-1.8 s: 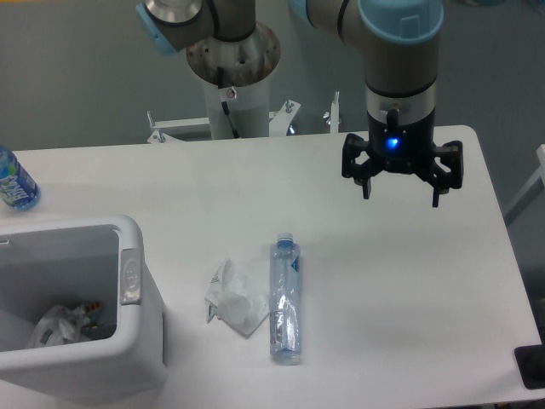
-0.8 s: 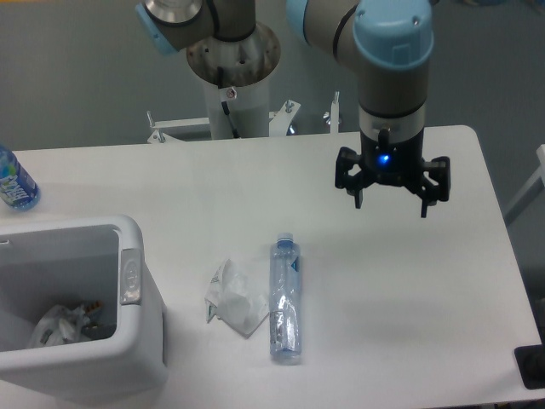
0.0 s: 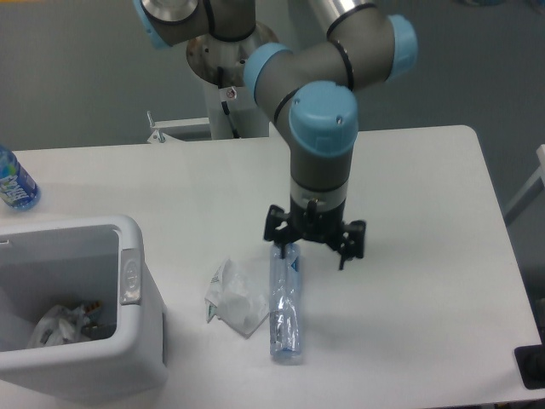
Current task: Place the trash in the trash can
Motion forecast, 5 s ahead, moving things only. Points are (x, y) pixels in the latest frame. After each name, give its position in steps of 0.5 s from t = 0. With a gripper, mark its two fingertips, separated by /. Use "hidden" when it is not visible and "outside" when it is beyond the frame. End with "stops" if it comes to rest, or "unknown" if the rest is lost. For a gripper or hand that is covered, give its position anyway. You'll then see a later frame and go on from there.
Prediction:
crumpled white wrapper: (237, 301) (237, 301) (237, 302) (237, 303) (238, 305) (245, 307) (264, 306) (271, 300) (180, 295) (92, 297) (73, 310)
gripper: (342, 263)/(289, 254) (290, 296)/(241, 283) (269, 311)/(222, 300) (259, 308)/(225, 300) (244, 303)/(239, 302) (238, 297)/(238, 297) (252, 285)/(252, 285) (282, 275)/(282, 275) (184, 264)/(184, 264) (82, 267)/(76, 265) (108, 281)/(31, 251)

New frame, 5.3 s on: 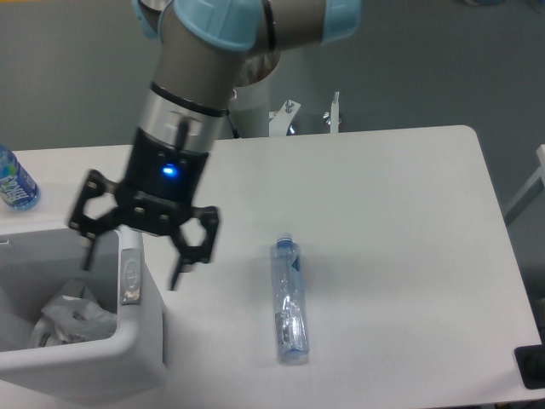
clear plastic bottle: (290, 301) (290, 301) (290, 301) (290, 301) (290, 301) (290, 301) (290, 301) (295, 301) (298, 302) (306, 305) (314, 308)
gripper: (160, 285)/(84, 264) (299, 301)/(232, 304) (349, 337)/(292, 339) (351, 339)/(300, 341) (333, 338)/(285, 340) (324, 340)/(277, 342) (321, 341)/(276, 342) (315, 342)/(284, 343) (315, 342)/(288, 343) (328, 347)/(298, 348) (352, 357)/(316, 358)

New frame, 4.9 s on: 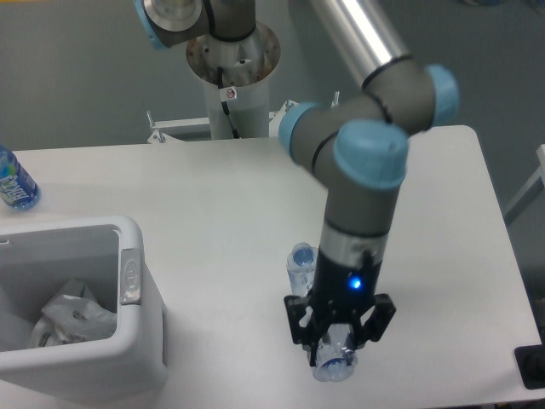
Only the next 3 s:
clear plastic bottle: (318, 310) (300, 298) (211, 302) (70, 290) (41, 296) (75, 312) (80, 321)
gripper: (348, 359)/(314, 360) (331, 342)/(290, 338) (227, 349)/(177, 339) (69, 329)/(15, 311) (12, 341)/outside (43, 346)/outside (237, 330)/(156, 329)

